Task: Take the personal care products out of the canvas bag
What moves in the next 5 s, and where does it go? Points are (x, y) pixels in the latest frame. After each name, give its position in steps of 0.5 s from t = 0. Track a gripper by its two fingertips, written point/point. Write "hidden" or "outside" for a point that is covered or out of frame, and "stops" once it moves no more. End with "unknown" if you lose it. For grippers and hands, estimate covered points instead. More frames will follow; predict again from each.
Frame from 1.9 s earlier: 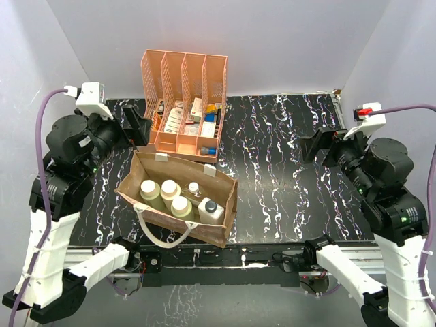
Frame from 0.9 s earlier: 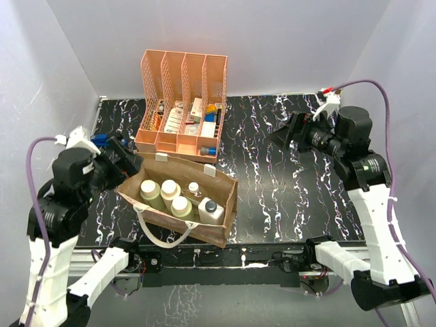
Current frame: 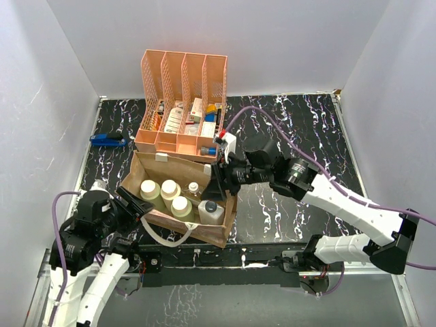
clear bottle with white cap: (194, 198) (194, 198) (194, 198) hidden hidden hidden hidden (194, 198) (194, 198) (192, 191) (213, 145)
robot's left gripper: (142, 218)/(153, 205) (156, 220)/(161, 213) (156, 221)/(163, 212) (156, 216)/(165, 203) (160, 218)/(164, 212) (161, 217)/(164, 214) (161, 218)/(164, 216) (161, 217)/(164, 215) (163, 215)/(166, 213) (164, 212)/(166, 210) (163, 209)/(165, 208)
robot's right gripper: (200, 197)/(208, 189) (208, 218)/(215, 212) (201, 215)/(210, 206) (195, 228)/(202, 218) (192, 245)/(200, 233) (180, 209)/(198, 191) (194, 199)/(206, 186) (190, 200)/(200, 186) (189, 201)/(196, 189) (184, 185)/(194, 174) (207, 132)/(218, 132)

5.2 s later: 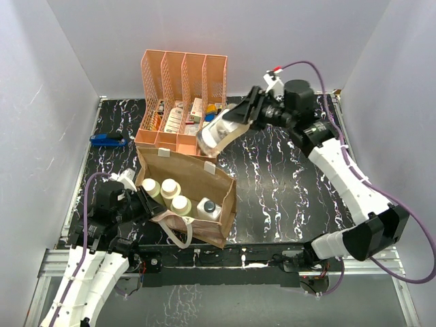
brown canvas bag: (186, 197) (186, 196) (186, 196) (186, 196) (186, 195) (186, 195) (186, 191) (185, 181) (185, 182) stops
clear bottle with white cap: (221, 130) (248, 132) (272, 138) (270, 136) (270, 135) hidden (270, 135) stops
white bottle with dark cap: (208, 213) (208, 213) (207, 213) (207, 213) (207, 213) (207, 212) (208, 208) (211, 191) (211, 193) hidden hidden
green bottle with cream cap: (181, 210) (181, 210) (181, 209) (181, 209) (181, 209) (181, 209) (182, 205) (184, 194) stops
cream bottle: (171, 193) (171, 193) (171, 193) (171, 193) (171, 193) (171, 193) (171, 190) (172, 181) stops
green bottle with cream cap: (153, 193) (153, 193) (153, 192) (153, 192) (153, 192) (153, 192) (153, 190) (153, 183) stops
robot's left gripper: (162, 208)/(165, 207) (162, 208)/(164, 207) (161, 206)/(163, 205) (161, 206)/(163, 205) (159, 203)/(164, 201) (161, 202)/(163, 201) (162, 199)/(163, 197) (162, 196)/(164, 195) (161, 199)/(165, 196) (162, 201)/(163, 199) (159, 201)/(161, 200)
robot's right gripper: (223, 116)/(231, 120) (265, 106)/(278, 109) (268, 130)/(281, 130) (263, 127)/(282, 127) (253, 124)/(278, 122) (201, 165)/(218, 151) (207, 159)/(209, 157) (200, 146)/(212, 138) (196, 155)/(209, 145) (194, 211)/(197, 207) (201, 222)/(202, 220)

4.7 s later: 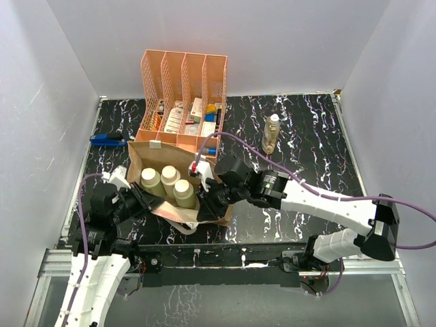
white bottle with dark cap: hidden hidden (211, 195) (211, 195) (211, 195) (210, 194) (209, 194) (211, 175) (217, 148) (254, 136) (275, 137)
robot's left gripper: (161, 199)/(163, 198) (159, 207)/(161, 206) stops
robot's right gripper: (197, 220)/(198, 217) (201, 218)/(203, 215) (189, 198)/(199, 186) (197, 195)/(214, 175) (204, 201)/(218, 180) (207, 197)/(215, 187) (204, 195)/(212, 185) (207, 182)/(217, 175) (222, 145)/(231, 144) (259, 129)/(271, 127) (271, 160)/(284, 160)

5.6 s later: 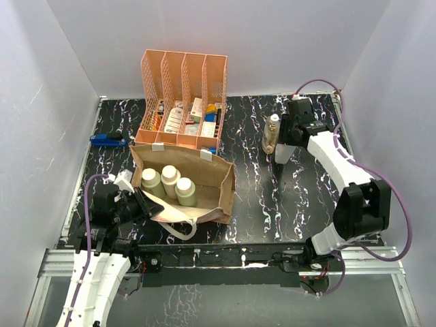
green bottle with cream cap: (185, 192) (185, 192) (185, 192) (185, 192) (185, 192) (185, 192) (185, 192) (185, 192) (185, 192) (187, 186) (188, 177)
robot's right gripper: (283, 140)/(296, 142) (284, 135)/(295, 136) (279, 132)/(295, 133) (281, 125)/(301, 128) (264, 133)/(282, 135) (198, 149)/(215, 137) (171, 189)/(190, 172) (178, 197)/(198, 181) (179, 199)/(194, 187) (184, 197)/(200, 186) (186, 177)/(200, 173)

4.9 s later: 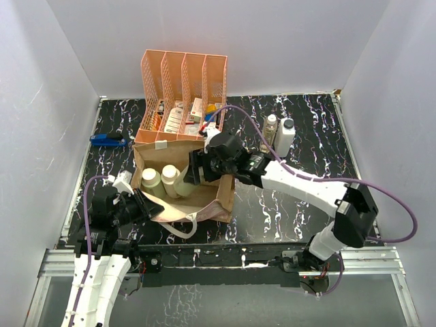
green bottle with cream cap: (188, 181) (197, 159) (238, 143) (276, 162) (302, 152) (303, 145) (300, 142) stops
robot's right gripper: (185, 179)/(201, 174) (193, 157)/(203, 157) (237, 127)/(254, 126) (270, 165)/(290, 167) (301, 148)/(319, 156) (296, 138)/(312, 144) (294, 140)/(310, 145) (290, 137)/(310, 143) (297, 125)/(318, 132) (258, 133)/(277, 134) (177, 166)/(194, 151)

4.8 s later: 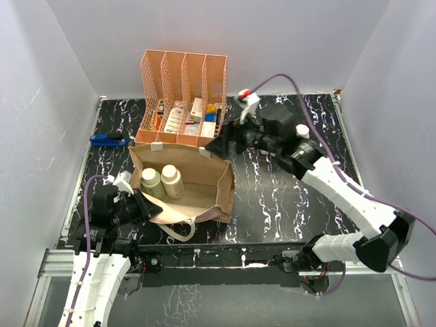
cream bottle: (172, 181) (172, 181) (172, 181) (172, 181) (173, 183) (176, 178) (183, 164) (209, 148) (261, 126) (289, 160) (315, 160)
robot's right gripper: (205, 147)/(222, 136) (164, 191)/(181, 173) (167, 190)/(184, 173) (164, 189)/(181, 172) (166, 188)/(178, 174) (168, 186)/(182, 173) (178, 163)/(193, 156) (205, 144)/(215, 143) (260, 115)/(273, 117) (283, 159)/(301, 165) (315, 150)/(332, 161)

